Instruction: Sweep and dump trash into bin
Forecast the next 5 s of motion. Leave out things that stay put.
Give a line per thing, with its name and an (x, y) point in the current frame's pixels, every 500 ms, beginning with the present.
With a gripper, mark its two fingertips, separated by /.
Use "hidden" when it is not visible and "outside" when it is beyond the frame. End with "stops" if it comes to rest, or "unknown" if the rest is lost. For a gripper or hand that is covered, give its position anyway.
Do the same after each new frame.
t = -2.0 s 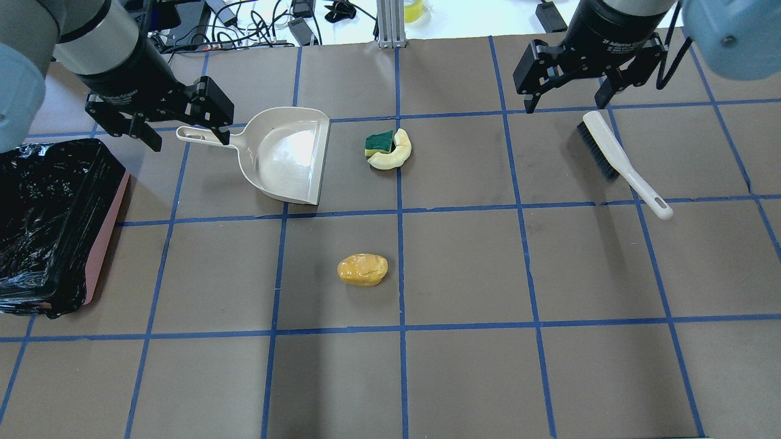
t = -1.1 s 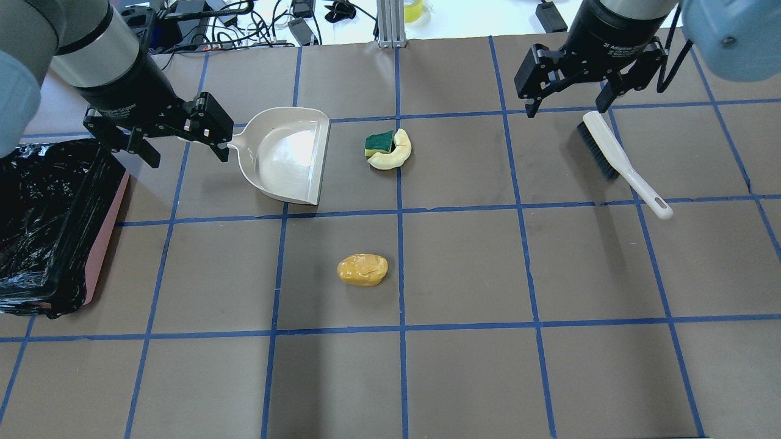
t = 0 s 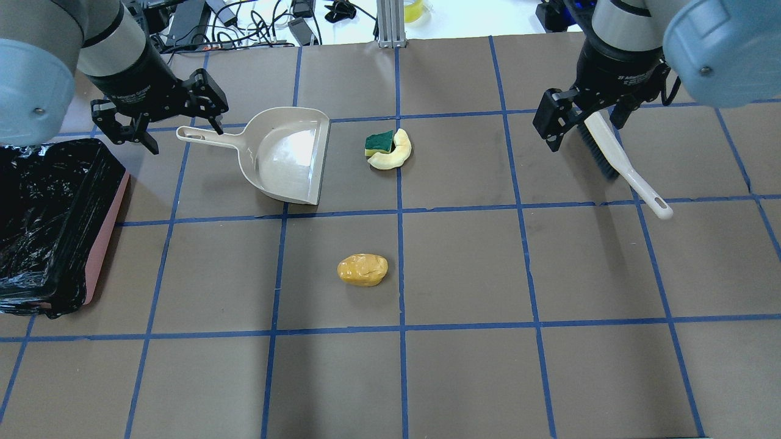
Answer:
beige dustpan: (273, 152) (273, 152) (273, 152) (273, 152) (273, 152) (273, 152) (273, 152) (273, 145) (276, 139) (286, 146) (296, 154)
robot's left gripper: (161, 151)/(219, 133) (163, 163)/(208, 128) (168, 150)/(195, 110) (185, 148)/(197, 109) (201, 151)/(208, 114) (207, 151)/(212, 115) (209, 154)/(214, 120) (213, 147)/(215, 132) (210, 138)/(212, 125) (227, 140)/(230, 127) (235, 148)/(238, 135)
robot's right gripper: (553, 147)/(611, 127) (551, 162)/(605, 141) (569, 106)/(622, 88) (630, 143)/(676, 124) (642, 185)/(683, 165) (631, 203)/(664, 183) (635, 201)/(664, 186) (636, 203)/(660, 192) (639, 201)/(657, 193) stops

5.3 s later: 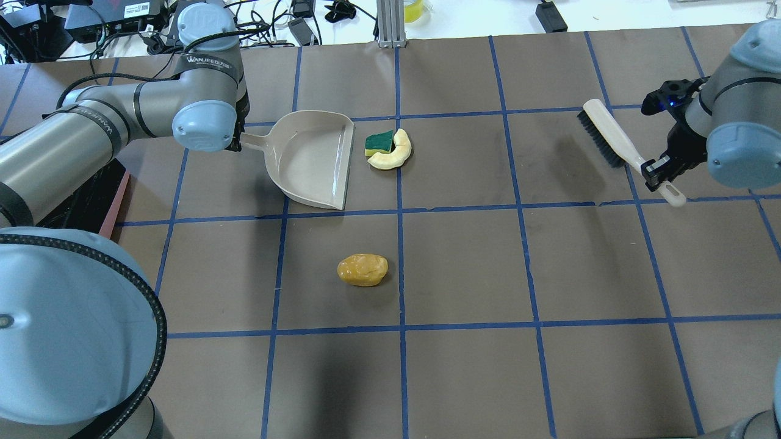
beige dustpan: (299, 156) (299, 156) (299, 156) (299, 156) (298, 156) (296, 158) (289, 167) (279, 185) (271, 224) (275, 247) (284, 248)
white hand brush with black bristles: (625, 149) (555, 150) (485, 151) (419, 152) (369, 153) (345, 155) (396, 153) (445, 184) (456, 260) (425, 282) (383, 279)
green and yellow sponge: (379, 144) (379, 144) (379, 144) (370, 147) (325, 164) (290, 179) (282, 188) (272, 206) (264, 245) (271, 271) (282, 274)
pale yellow curved food piece: (393, 151) (392, 151) (392, 151) (383, 153) (339, 165) (305, 175) (299, 183) (289, 201) (283, 240) (289, 264) (299, 265)
orange-yellow potato-like lump: (362, 270) (362, 270) (362, 270) (362, 270) (362, 270) (362, 270) (362, 270) (362, 270) (362, 270) (357, 264) (343, 249)
robot's left gripper: (236, 150)/(239, 137) (236, 151)/(240, 138) (236, 151)/(239, 138) (235, 150)/(238, 137) (235, 149)/(238, 136) (236, 149)/(239, 136) (231, 148)/(235, 135) (210, 177)/(214, 164) (200, 223)/(204, 209) (202, 255)/(204, 240) (215, 262)/(215, 247)
robot's right gripper: (650, 187)/(661, 182) (607, 167)/(620, 164) (499, 182)/(513, 179) (415, 196)/(427, 194) (344, 201)/(356, 199) (342, 190)/(355, 188) (396, 166)/(410, 165) (440, 223)/(457, 223) (444, 308)/(460, 312) (399, 325)/(412, 331) (367, 324)/(381, 328)

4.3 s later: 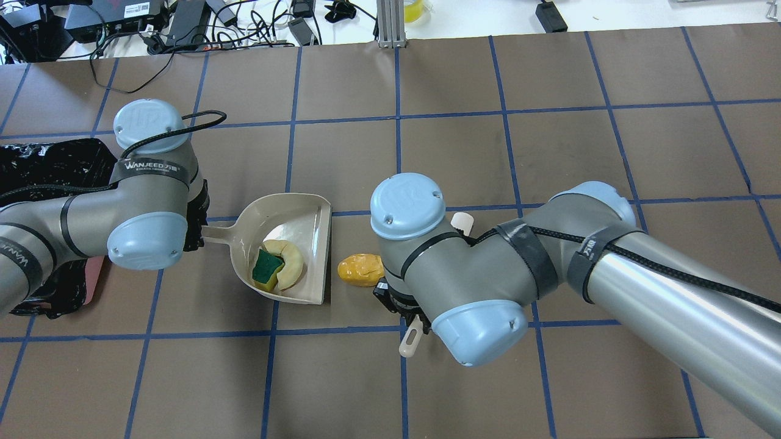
beige dustpan: (272, 246) (281, 248) (289, 249) (289, 249) (289, 247) (290, 239) (290, 207) (257, 137) (135, 143) (39, 185) (7, 185)
white hand brush with black bristles: (439, 283) (397, 280) (355, 276) (330, 265) (345, 255) (414, 218) (526, 143) (620, 124) (634, 132) (634, 145) (632, 149)
green and yellow sponge: (267, 270) (278, 273) (289, 276) (285, 270) (284, 271) (286, 262) (288, 233) (256, 167) (125, 176) (38, 209) hidden
pale yellow curved food piece: (286, 263) (296, 265) (305, 266) (299, 264) (299, 263) (301, 255) (305, 224) (273, 156) (146, 162) (40, 201) (6, 209)
orange-yellow potato-like lump: (362, 270) (348, 254) (332, 238) (303, 223) (311, 221) (315, 211) (315, 176) (274, 104) (135, 114) (37, 153) (7, 162)
robot's left gripper: (200, 246)/(203, 232) (210, 262)/(210, 247) (218, 262)/(219, 246) (219, 261)/(220, 245) (220, 257)/(220, 241) (218, 248)/(219, 233) (221, 223)/(221, 207) (181, 169)/(179, 153) (54, 166)/(55, 149) outside outside
robot's right gripper: (414, 323)/(428, 329) (378, 327)/(392, 333) (334, 313)/(349, 316) (310, 303)/(325, 306) (334, 296)/(349, 297) (407, 266)/(423, 266) (530, 186)/(547, 186) (630, 163)/(646, 161) (648, 168)/(663, 167) (642, 182)/(656, 181) (641, 183)/(655, 182)

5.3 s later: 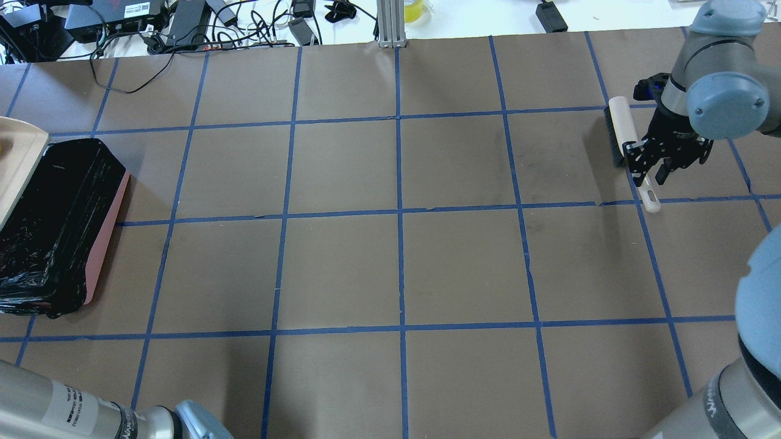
beige dustpan: (0, 173) (0, 156) (0, 138) (0, 121) (1, 107) (17, 101) (67, 91) (160, 105) (234, 129) (251, 142) (253, 150)
pale yellow curved food piece: hidden hidden hidden hidden (20, 236) (27, 252) (26, 251) (26, 251) (26, 251) hidden hidden
robot's left gripper: outside outside outside outside outside outside outside (92, 87)/(99, 71) (166, 127)/(171, 114) (190, 142)/(194, 129) (188, 148)/(193, 135)
robot's right gripper: (639, 183)/(657, 182) (633, 179)/(670, 176) (652, 136)/(708, 130) (685, 94)/(757, 87) (622, 104)/(699, 104) (580, 96)/(652, 98) (576, 93)/(646, 95) (576, 94)/(645, 97) (575, 100)/(643, 103) stops

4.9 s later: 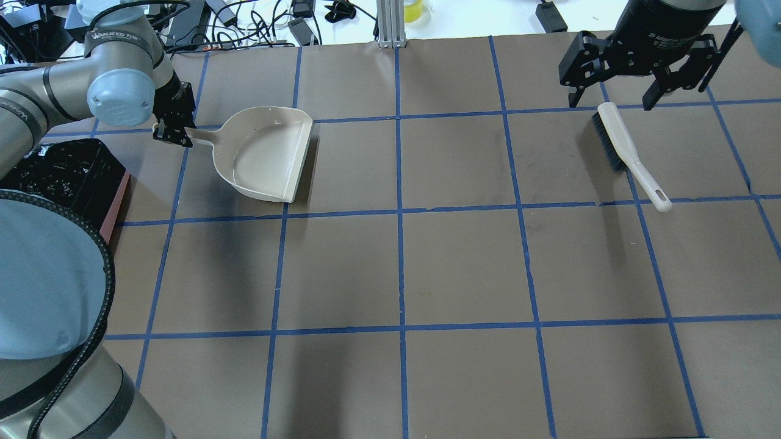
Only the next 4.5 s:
robot's left gripper: (188, 147)/(193, 135) (189, 149)/(194, 136) (193, 146)/(197, 134) (197, 143)/(201, 130) (202, 141)/(207, 127) (197, 134)/(203, 119) (158, 113)/(176, 96) (106, 110)/(164, 93) (118, 132)/(182, 118) (165, 146)/(228, 141)

